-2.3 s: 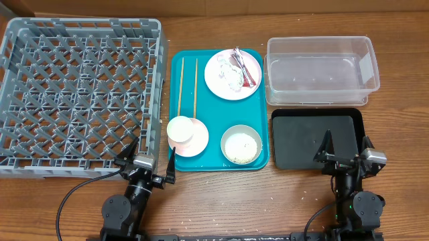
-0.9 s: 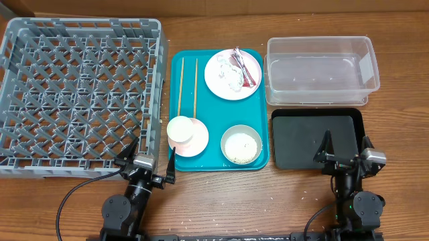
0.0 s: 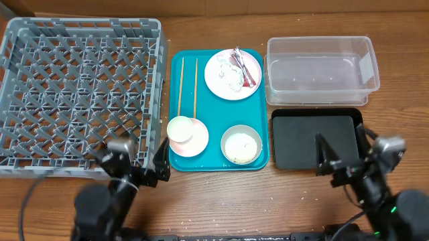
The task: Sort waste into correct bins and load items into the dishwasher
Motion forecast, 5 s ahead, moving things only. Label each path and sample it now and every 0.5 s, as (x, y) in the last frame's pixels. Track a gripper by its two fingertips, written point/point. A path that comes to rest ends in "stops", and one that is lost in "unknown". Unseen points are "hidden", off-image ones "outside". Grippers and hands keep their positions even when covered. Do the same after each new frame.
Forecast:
crumpled white napkin: (229, 72) (229, 72) (229, 72) (229, 72) (229, 72) (229, 72) (252, 47) (288, 64) (302, 86) stops
red foil wrapper: (244, 68) (244, 68) (244, 68) (244, 68) hidden hidden (244, 68) (244, 68) (244, 68) (244, 68) (276, 42)
robot's left gripper: (130, 131)/(168, 137) (145, 101)/(182, 103) (138, 78)/(178, 79) (135, 95)/(175, 91) (142, 99)/(180, 92) (138, 105)/(179, 113) (127, 110)/(170, 119) (131, 105)/(173, 112) (136, 116)/(176, 121) (127, 128)/(170, 138) (127, 130)/(170, 140)
robot's right gripper: (319, 131)/(359, 124) (305, 93)/(341, 93) (251, 99)/(282, 93) (226, 83)/(253, 76) (221, 70)/(242, 65) (227, 85)/(235, 83) (242, 53)/(242, 53) (282, 57)/(303, 61) (226, 64)/(250, 58) (236, 77)/(246, 74) (253, 49)/(253, 49)

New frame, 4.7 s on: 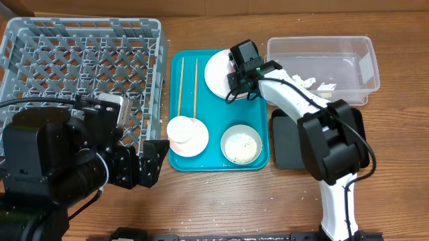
red foil wrapper: (244, 68) (298, 25) (284, 72) stops
grey bowl: (241, 144) (241, 144) (241, 144) (241, 144) (241, 144) (246, 143) (260, 134) (274, 125) (286, 119) (293, 120) (295, 120)
white rice: (241, 148) (241, 148) (241, 148) (241, 148) (241, 148) (246, 147) (266, 145) (285, 143) (296, 141) stops
robot's left gripper: (125, 133)/(169, 144) (128, 125)/(171, 136) (134, 122)/(175, 132) (130, 120)/(169, 132) (127, 129)/(170, 142) (127, 129)/(170, 142) (126, 129)/(169, 142) (126, 129)/(169, 142) (127, 126)/(170, 139) stops
robot's right gripper: (241, 81)/(241, 81) (294, 41)/(294, 41) (268, 66)/(291, 68) (228, 138)/(241, 136) (222, 152)/(229, 150) (232, 148)/(233, 148) (232, 128)/(232, 128) (273, 110)/(273, 110) (292, 108)/(292, 108) (297, 109)/(297, 109) (299, 114)/(299, 114)

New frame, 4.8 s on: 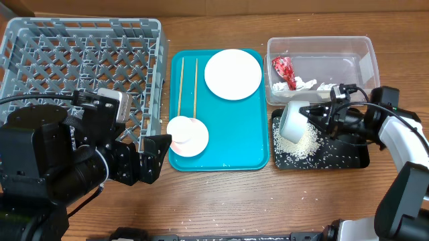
grey bowl: (294, 121) (295, 119) (270, 122) (245, 125) (235, 127) stops
white cup: (180, 129) (180, 129) (180, 129) (180, 129) (180, 129) (180, 129) (185, 129) (193, 127) (216, 116) (218, 120) (213, 117)
robot's left gripper: (128, 126)/(171, 138) (128, 127)/(171, 139) (119, 125)/(164, 135) (109, 141)/(155, 145) (132, 140)/(165, 137) (148, 138)/(169, 134) (107, 151)/(141, 139) (106, 149)/(145, 138) (172, 94)/(185, 98) (210, 112)/(206, 122) (212, 114)/(208, 124)
robot's right gripper: (299, 112)/(299, 112) (299, 112)/(299, 112) (233, 135)/(234, 135) (223, 140)/(237, 134) (250, 94)/(285, 93) (255, 107)/(278, 105) (191, 130)/(203, 125) (203, 135)/(203, 135) (257, 90)/(257, 90) (225, 112)/(225, 112) (222, 104)/(222, 104)

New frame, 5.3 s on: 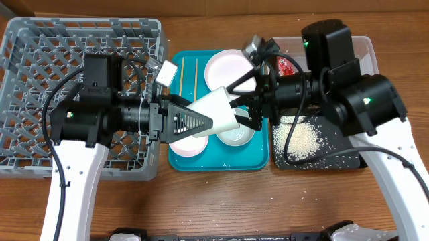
white cup: (212, 112) (158, 119) (105, 149) (92, 155) stops
robot's left gripper: (210, 114)/(211, 121) (126, 133)/(141, 122) (79, 166)/(98, 149) (77, 154)/(103, 129) (105, 114)/(147, 117) (106, 117)/(148, 118) (111, 111)/(150, 110) (116, 108)/(152, 104) stops
robot's right gripper: (220, 111)/(228, 91) (252, 108)/(271, 89) (254, 109)/(274, 91) (254, 111)/(275, 94) (223, 112)/(253, 102) (213, 117)/(244, 111) (232, 114)/(261, 115) (305, 82)/(352, 57) (314, 140)/(355, 129) (312, 139)/(350, 133) (312, 138)/(351, 132)

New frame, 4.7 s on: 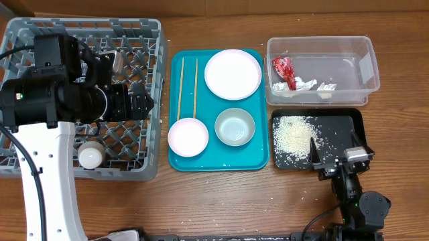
wooden chopstick: (195, 90) (195, 90) (195, 90) (195, 90) (192, 91) (149, 77) (142, 93) hidden (143, 98) stops
wooden chopstick: (180, 90) (180, 90) (180, 90) (180, 90) (180, 90) (180, 90) (180, 90) (180, 90) (182, 90) (155, 80) (141, 82)
robot's left gripper: (116, 107)/(153, 104) (117, 107)/(153, 103) (188, 77)/(223, 83) (189, 97)/(209, 97) (192, 104)/(192, 104) (141, 74)/(141, 74) (137, 98)/(146, 98) (169, 77)/(181, 77) (178, 101)/(183, 102) (166, 79)/(166, 79) (137, 93)/(142, 93)

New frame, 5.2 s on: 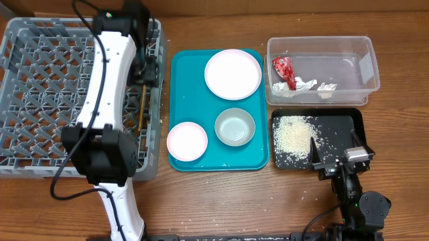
grey bowl: (235, 127) (235, 127) (231, 122) (207, 110) (153, 93) (114, 82) (133, 93) (137, 96) stops
robot's left gripper: (125, 86)/(152, 86) (206, 96)/(222, 98) (216, 127)/(219, 127) (155, 82)/(156, 82) (89, 72)/(89, 72) (103, 78)/(103, 78) (132, 97)/(145, 99) (170, 98)/(197, 98) (167, 139)/(182, 138) (176, 147)/(179, 146) (205, 134)/(214, 135)

